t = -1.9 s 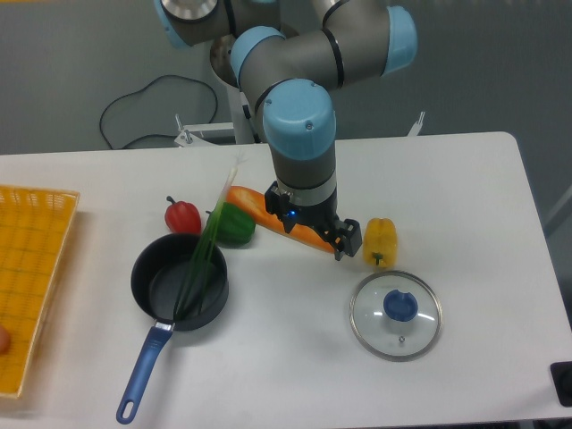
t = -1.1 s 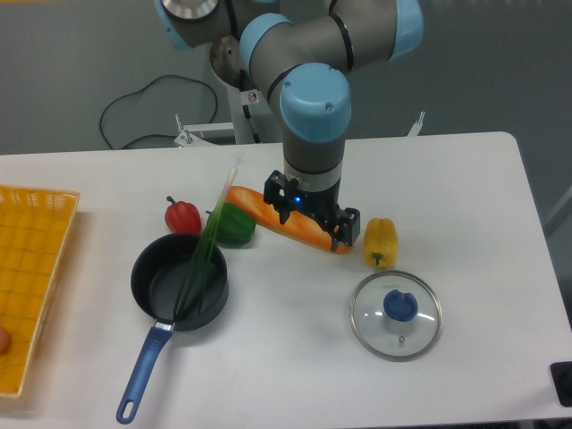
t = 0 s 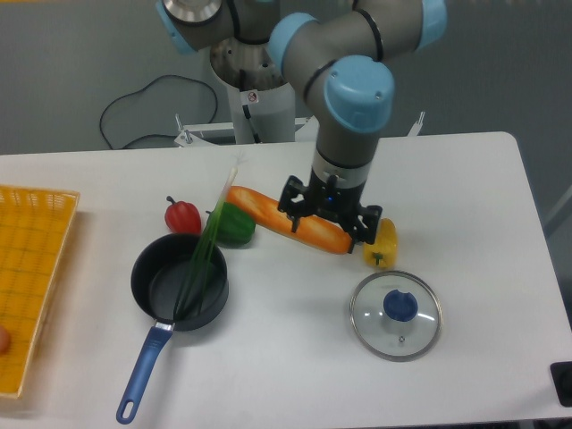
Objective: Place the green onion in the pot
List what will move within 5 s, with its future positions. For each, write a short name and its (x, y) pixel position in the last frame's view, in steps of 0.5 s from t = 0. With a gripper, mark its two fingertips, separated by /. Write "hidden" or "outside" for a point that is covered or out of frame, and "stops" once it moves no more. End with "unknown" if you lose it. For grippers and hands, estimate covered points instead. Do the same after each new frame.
gripper: (348, 246)/(296, 227) (379, 255)/(328, 238) (401, 263)/(351, 249) (410, 278)/(359, 264) (406, 276)/(355, 262) (372, 273)/(321, 255) (306, 257)/(260, 234) (274, 235)/(231, 212) (246, 223)/(204, 202) (242, 223)/(202, 202) (238, 213)/(211, 198)

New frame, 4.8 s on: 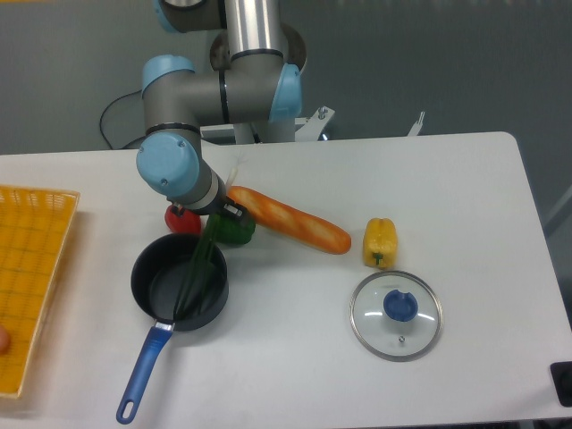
gripper: (242, 218)/(208, 200) (235, 209)/(215, 198) (232, 199)/(220, 190) (236, 201)/(216, 189) (243, 205)/(203, 184) (241, 205)/(201, 183) (230, 199)/(214, 190) (223, 195)/(223, 195) (225, 187)/(225, 187) stops

